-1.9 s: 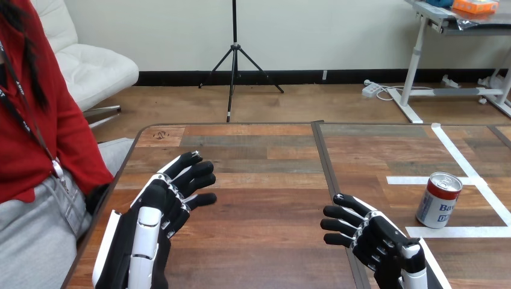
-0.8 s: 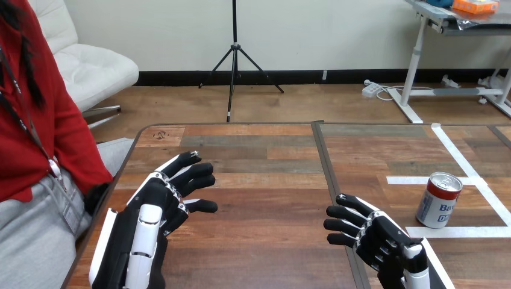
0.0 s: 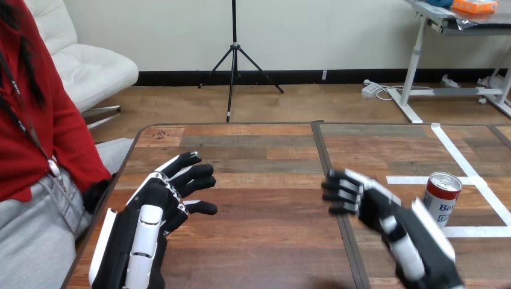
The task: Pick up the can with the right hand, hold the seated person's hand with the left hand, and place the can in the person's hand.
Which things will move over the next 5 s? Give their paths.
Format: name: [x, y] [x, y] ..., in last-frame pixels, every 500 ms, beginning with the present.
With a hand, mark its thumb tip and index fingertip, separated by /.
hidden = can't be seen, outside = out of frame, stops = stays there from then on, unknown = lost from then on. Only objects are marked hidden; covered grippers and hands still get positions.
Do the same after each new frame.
left robot hand: [157, 182]/[198, 156] [161, 184]/[204, 162] [156, 183]/[200, 161] [156, 183]/[200, 161] [157, 183]/[201, 162] [157, 182]/[202, 163] [157, 180]/[203, 162] [157, 179]/[204, 161] [157, 178]/[206, 162] [157, 177]/[208, 163] [157, 176]/[209, 165]
right robot hand: [378, 212]/[327, 174] [382, 176]/[336, 128] [384, 134]/[353, 92] [392, 111]/[383, 73] [401, 113]/[417, 75] [405, 132]/[435, 87] [405, 152]/[434, 105] [404, 173]/[434, 123] [406, 184]/[434, 138] [408, 192]/[435, 153] [411, 199]/[435, 166]
person's hand: outside [95, 208]/[88, 221] [164, 200]/[166, 210] [218, 194]/[218, 207] [226, 201]/[222, 209] stops

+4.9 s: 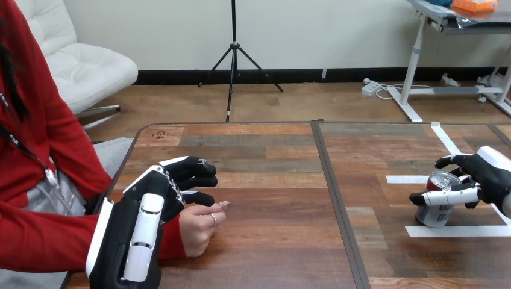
red and silver drink can: [438, 200] [438, 200] [438, 200] [438, 201] [438, 201] [438, 202] [437, 203] [435, 203] [431, 204] [422, 202] [415, 190]
left robot hand: [157, 176]/[209, 164] [158, 175]/[210, 166] [159, 175]/[212, 168] [158, 174]/[211, 169] [157, 174]/[211, 170] [158, 175]/[212, 171] [165, 177]/[215, 173] [177, 182]/[219, 177] [205, 192]/[226, 181] [226, 228]/[212, 167] [223, 230]/[199, 132]
right robot hand: [410, 198]/[436, 165] [411, 201]/[432, 167] [412, 204]/[429, 169] [418, 208]/[431, 172] [423, 211]/[434, 175] [421, 212]/[434, 176] [420, 213]/[433, 176] [418, 213]/[431, 176] [414, 213]/[427, 176] [407, 210]/[419, 172] [399, 200]/[408, 164]

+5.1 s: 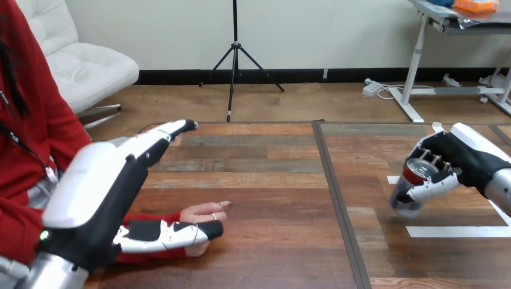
left robot hand: [222, 228]/[197, 125] [218, 221]/[198, 124] [208, 227]/[196, 140] [203, 239]/[197, 160] [201, 255]/[200, 181] [194, 261]/[195, 190] [185, 261]/[186, 190] [183, 262]/[182, 190] [186, 262]/[184, 191] [187, 262]/[188, 193] [187, 261]/[192, 194]
person's hand: [229, 203]/[224, 210] [228, 203]/[223, 210] [229, 203]/[223, 210] [231, 205]/[224, 210] [235, 209]/[225, 211] [240, 216]/[227, 212] [247, 224]/[231, 214] [252, 227]/[234, 214] [254, 230]/[237, 216] [255, 231]/[240, 218] [256, 234]/[241, 219]

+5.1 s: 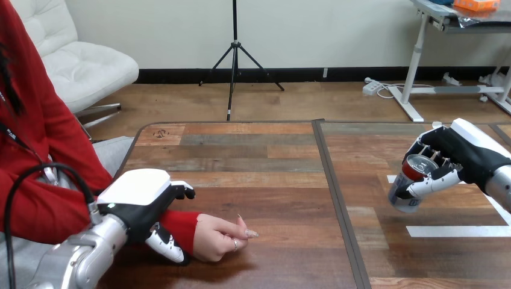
red and silver drink can: [413, 184] [412, 181] [412, 179] [414, 177] [416, 174] [418, 172] stops
left robot hand: [187, 261]/[192, 195] [186, 259]/[197, 196] [184, 258]/[197, 198] [183, 257]/[194, 201] [181, 257]/[192, 203] [179, 256]/[188, 205] [176, 256]/[184, 205] [176, 256]/[183, 205] [177, 254]/[183, 204] [181, 249]/[181, 203] [183, 243]/[179, 202]
right robot hand: [397, 194]/[403, 159] [396, 191]/[403, 156] [396, 190]/[404, 155] [398, 187]/[405, 153] [400, 185]/[407, 152] [402, 183]/[409, 151] stops
person's hand: [256, 235]/[241, 220] [257, 232]/[242, 217] [258, 231]/[244, 216] [259, 231]/[244, 216] [259, 231]/[245, 216] [259, 231]/[245, 216] [259, 230]/[245, 216] [259, 229]/[245, 217] [259, 227]/[245, 217] [259, 224]/[244, 215] [258, 217]/[242, 208]

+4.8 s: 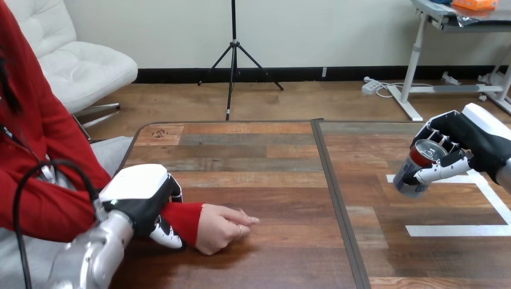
red and silver drink can: [419, 169] [418, 168] [418, 169] [418, 169] [414, 169] [406, 167] [390, 158] [374, 152] [364, 149] stops
left robot hand: [183, 245]/[180, 203] [184, 240]/[177, 201] [188, 223]/[177, 185] [192, 216]/[180, 177] [198, 202]/[185, 164] [204, 189]/[191, 151] [211, 180]/[196, 143] [217, 179]/[201, 140] [221, 183]/[206, 141] [222, 190]/[212, 147] [220, 196]/[213, 152]
right robot hand: [404, 180]/[410, 148] [402, 180]/[409, 147] [402, 180]/[408, 147] [402, 180]/[408, 148] [399, 180]/[405, 147] [391, 178]/[398, 144] [375, 170]/[381, 137] [359, 164]/[365, 131] [350, 161]/[355, 128] stops
person's hand: [258, 221]/[243, 212] [257, 212]/[242, 201] [259, 188]/[246, 180] [260, 179]/[253, 173] [267, 161]/[260, 156] [274, 147]/[267, 141] [280, 138]/[272, 131] [286, 138]/[278, 129] [290, 145]/[282, 133] [289, 156]/[282, 143] [288, 160]/[280, 146]

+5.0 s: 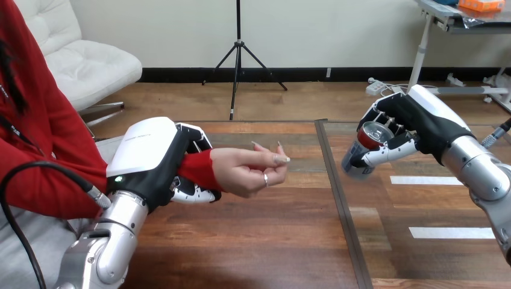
left robot hand: [220, 196]/[213, 152] [218, 202]/[213, 156] [215, 207]/[211, 159] [213, 209]/[210, 161] [213, 209]/[207, 162] [213, 209]/[204, 162] stops
person's hand: [288, 160]/[280, 146] [287, 165]/[279, 152] [286, 168]/[277, 155] stops

